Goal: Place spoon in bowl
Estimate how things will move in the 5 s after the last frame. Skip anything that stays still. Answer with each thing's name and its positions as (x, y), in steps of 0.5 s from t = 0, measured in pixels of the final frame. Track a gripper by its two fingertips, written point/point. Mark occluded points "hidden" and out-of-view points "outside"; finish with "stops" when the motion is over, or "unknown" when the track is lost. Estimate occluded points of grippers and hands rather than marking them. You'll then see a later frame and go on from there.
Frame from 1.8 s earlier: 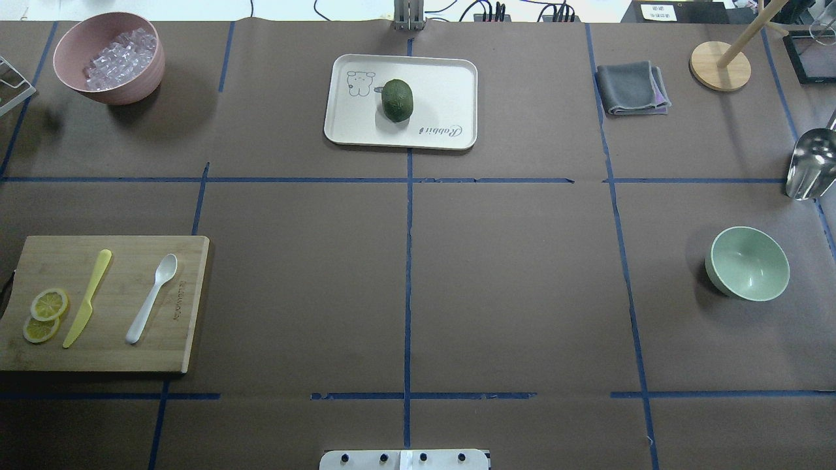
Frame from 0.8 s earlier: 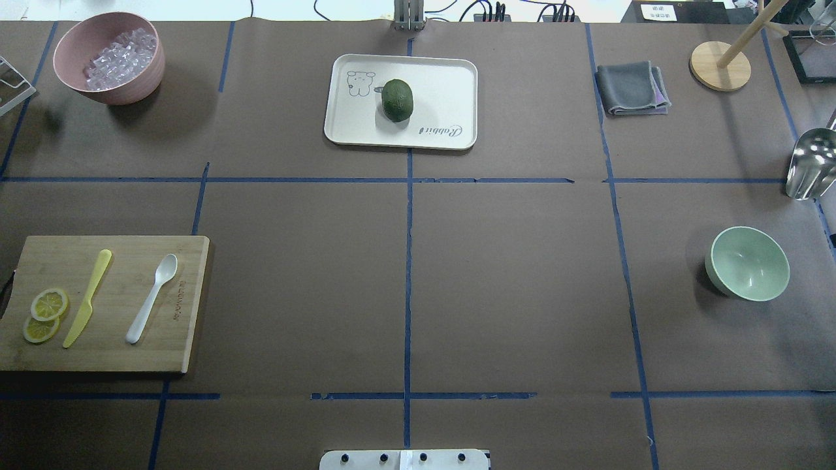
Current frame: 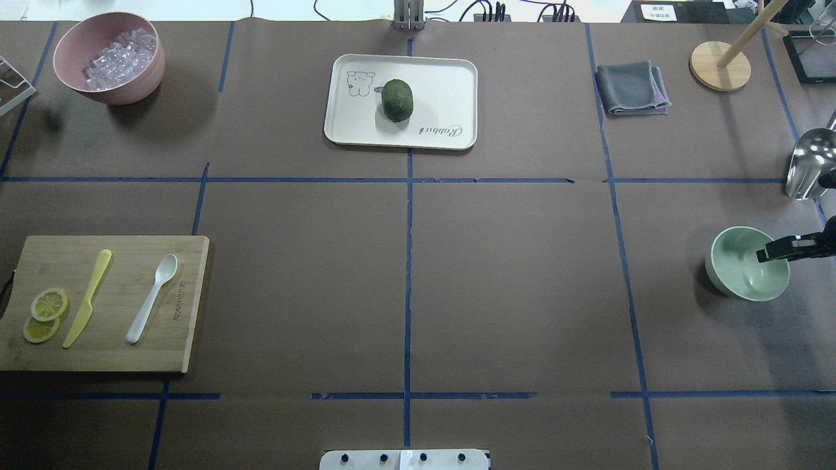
light green bowl: (747, 264) (742, 261) (729, 251) (599, 208) (512, 219) (428, 234) (402, 245) (401, 251) stops
robot's right gripper: (757, 257)/(787, 255) (765, 257)/(767, 257) (733, 234)/(735, 234) (633, 213)/(635, 213) (511, 230)/(513, 230) (442, 247)/(444, 248) (437, 257)/(439, 258) (430, 259)/(442, 262) (438, 209)/(485, 222) (554, 145)/(606, 144) (708, 140)/(756, 128)

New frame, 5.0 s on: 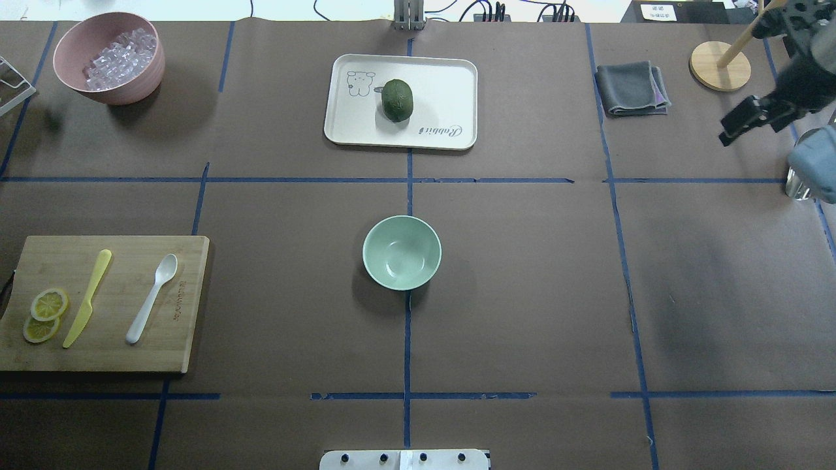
white plastic spoon: (153, 296) (153, 296) (153, 296) (153, 296) (153, 296) (153, 296) (153, 296) (153, 296) (153, 297) (155, 297) (176, 289)
robot's left gripper: outside outside outside (55, 200)/(99, 212) (107, 242)/(150, 259) (124, 273)/(165, 293) (127, 281)/(168, 302) (131, 288)/(171, 309) (144, 294)/(167, 306) (155, 297)/(161, 301) (174, 289)/(181, 293)
robot's right gripper: (714, 141)/(761, 129) outside outside outside stops

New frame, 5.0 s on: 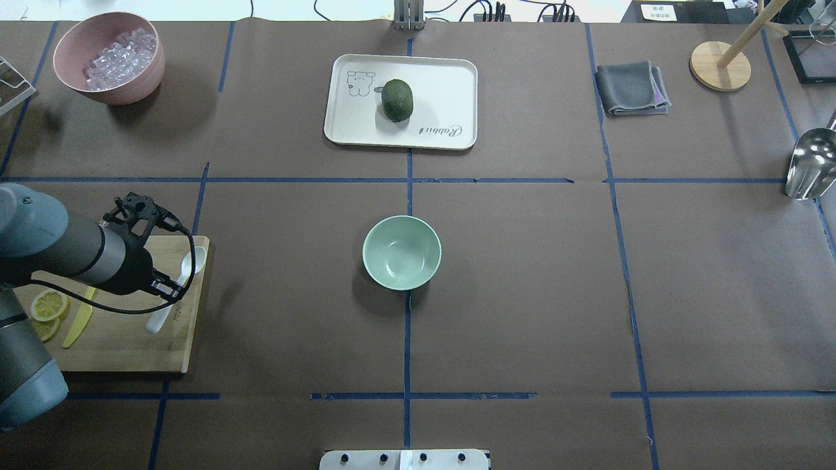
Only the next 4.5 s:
white plastic spoon: (176, 289) (261, 260) (344, 261) (389, 266) stops
robot's left gripper: (176, 289)/(183, 293) (258, 260)/(265, 262) (360, 264)/(369, 265) (389, 264)/(403, 265) (363, 259)/(414, 264) (271, 225)/(318, 236) (97, 164)/(140, 179) outside outside outside

